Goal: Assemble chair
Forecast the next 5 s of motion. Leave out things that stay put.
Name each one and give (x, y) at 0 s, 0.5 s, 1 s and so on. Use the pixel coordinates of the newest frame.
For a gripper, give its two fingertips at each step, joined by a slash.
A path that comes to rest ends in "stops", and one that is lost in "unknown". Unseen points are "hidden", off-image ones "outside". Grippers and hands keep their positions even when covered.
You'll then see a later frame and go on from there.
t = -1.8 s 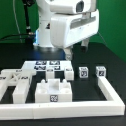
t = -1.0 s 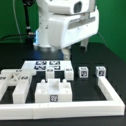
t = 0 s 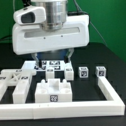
white chair seat: (54, 92) (54, 92) (54, 92) (56, 92) (62, 91) (68, 92) (86, 94) (92, 94) (91, 95) stops
robot gripper: (40, 67)/(66, 63) (35, 80)/(62, 77) (31, 90)/(57, 89) (36, 91)/(52, 90) (42, 91)/(47, 89) (47, 92)/(52, 90) (65, 94)/(70, 92) (70, 95)/(75, 92) (64, 95)/(81, 93) (59, 95)/(86, 94) (55, 89)/(85, 88)

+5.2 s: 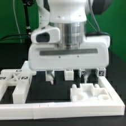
white chair leg: (69, 73) (69, 73) (69, 73) (69, 73) (69, 73) (69, 73) (70, 73) (71, 73) (73, 68) (75, 61) (82, 51)
robot gripper: (54, 84)/(84, 83) (58, 70)/(84, 69) (58, 70)/(84, 69) (59, 69)/(83, 69) (59, 72)/(83, 72) (60, 73)/(84, 74) (65, 74)/(79, 75) (67, 74)/(77, 75) (68, 69)/(79, 69) (70, 62)/(82, 61) (76, 49)/(90, 48)

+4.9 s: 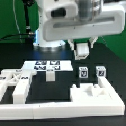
white chair leg: (82, 51) (85, 51) (102, 55) (102, 66) (104, 73) (105, 79) (106, 84) stops
robot gripper: (75, 50)/(89, 48) (78, 47)/(93, 46) (94, 47)/(110, 44) (94, 58)/(110, 55) (96, 65)/(111, 62) (97, 72)/(112, 69) (98, 77)/(113, 74) (96, 77)/(115, 74) (91, 78)/(120, 74) (91, 79)/(120, 75) (91, 81)/(120, 77)

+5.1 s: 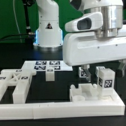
robot gripper: (91, 82)/(119, 77) (92, 83)/(116, 80) (96, 82)/(113, 83) (97, 80)/(113, 85) (94, 80)/(119, 84) (90, 81)/(124, 83) (93, 87)/(122, 80) (100, 85)/(116, 82) (96, 83)/(113, 85) (97, 81)/(109, 89) (94, 80)/(116, 88)

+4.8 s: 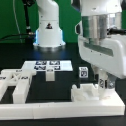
white chair seat: (91, 96) (91, 96) (91, 96) (91, 96) (91, 96) (91, 96) (91, 96) (91, 96) (91, 96) (88, 95) (81, 94)
white chair leg: (107, 84) (107, 85) (107, 85) (106, 85) (103, 86) (103, 86) (102, 86) (102, 86) (102, 86) (101, 85) (90, 84)
robot gripper: (96, 80)/(111, 89) (91, 81)/(123, 86) (92, 83)/(123, 84) (93, 85)/(119, 85) (93, 86)/(110, 89) (92, 84)/(109, 91) (92, 81)/(114, 90) (87, 84)/(119, 87) (87, 87)/(115, 86) (91, 86)/(110, 87) (81, 84)/(97, 88)

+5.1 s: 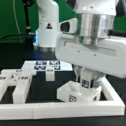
white chair leg: (88, 84) (85, 85) (82, 86) (81, 86) (84, 86) (86, 87) (86, 87) (84, 86) (82, 87) (81, 87) (83, 86)
robot gripper: (79, 83)/(94, 88) (73, 82)/(93, 88) (68, 82)/(92, 88) (65, 81)/(94, 88) (70, 81)/(100, 86) (71, 80)/(102, 82) (70, 80)/(99, 81) (75, 79)/(94, 82) (75, 79)/(91, 83) (76, 79)/(88, 84) (82, 77)/(87, 83)

